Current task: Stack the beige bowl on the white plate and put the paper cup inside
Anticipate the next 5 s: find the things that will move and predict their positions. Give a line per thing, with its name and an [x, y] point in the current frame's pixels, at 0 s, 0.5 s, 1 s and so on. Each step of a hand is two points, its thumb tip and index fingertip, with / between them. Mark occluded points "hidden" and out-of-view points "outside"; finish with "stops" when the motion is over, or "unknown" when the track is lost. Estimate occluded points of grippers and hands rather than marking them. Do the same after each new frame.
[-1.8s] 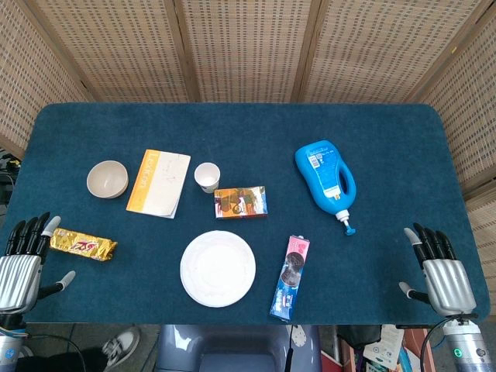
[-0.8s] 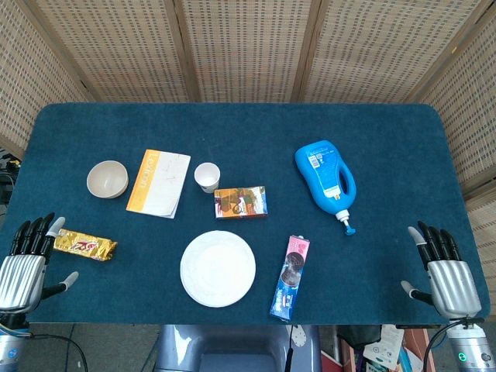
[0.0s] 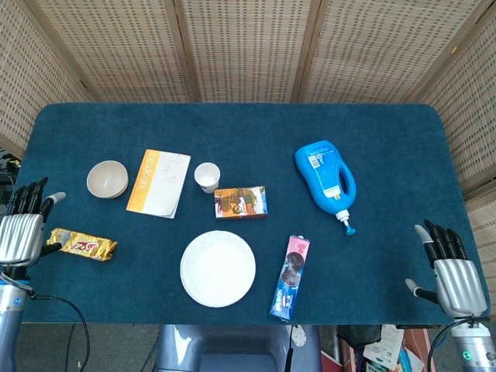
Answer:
beige bowl: [108, 180] [108, 180] [108, 180] [108, 180] [108, 180] [106, 180] [107, 173] [138, 190] [169, 222] [197, 244] [213, 256]
left hand: [68, 233]/[64, 195] [74, 212]/[75, 187] [87, 207]/[88, 188] [96, 204]/[98, 188] [102, 200]/[103, 192] [101, 197]/[102, 192] [100, 191]/[101, 185] [128, 210]/[129, 204] [155, 241]/[157, 236] [181, 261]/[183, 256] [197, 271]/[199, 266]
right hand: [407, 280]/[415, 226] [407, 279]/[415, 225] [410, 277]/[422, 223] [413, 276]/[427, 222] [416, 275]/[430, 220] [417, 274]/[432, 220] [417, 274]/[432, 220] [419, 274]/[435, 220] [420, 274]/[437, 220] [421, 274]/[439, 220] [423, 274]/[441, 219]

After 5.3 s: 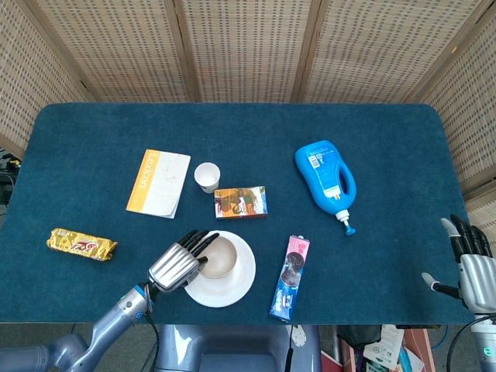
beige bowl: [214, 257] [215, 263] [213, 267] stops
white paper cup: [207, 177] [207, 177] [207, 177] [207, 177] [207, 177] [207, 177] [207, 177] [210, 177] [205, 179] [193, 197] [187, 230]
left hand: [198, 272]/[200, 267] [198, 279]/[207, 268] [188, 272]/[204, 249] [174, 234]/[185, 209] [174, 203]/[182, 183] [187, 188]/[192, 174] [197, 189]/[202, 176] [204, 191]/[206, 184] [199, 193]/[200, 187] [185, 211]/[187, 205] [176, 245]/[179, 238]
right hand: [423, 274]/[442, 219] [425, 273]/[445, 219] [424, 273]/[445, 219] [424, 273]/[444, 219] [425, 272]/[445, 219] [427, 272]/[448, 218] [431, 270]/[453, 217] [432, 270]/[455, 217] [432, 270]/[454, 217] [428, 272]/[448, 218] [427, 273]/[447, 218]

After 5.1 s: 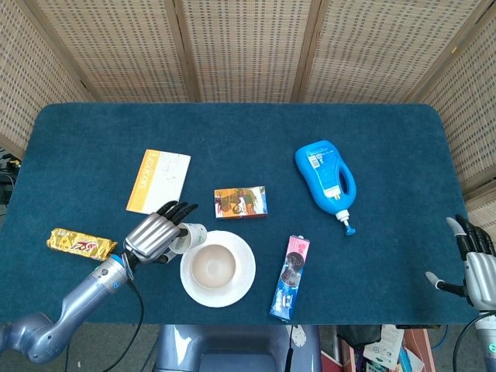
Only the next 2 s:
white paper cup: [187, 238] [206, 255] [210, 265] stops
left hand: [175, 252]/[177, 246] [193, 267]/[197, 261] [198, 277]/[201, 271] stops

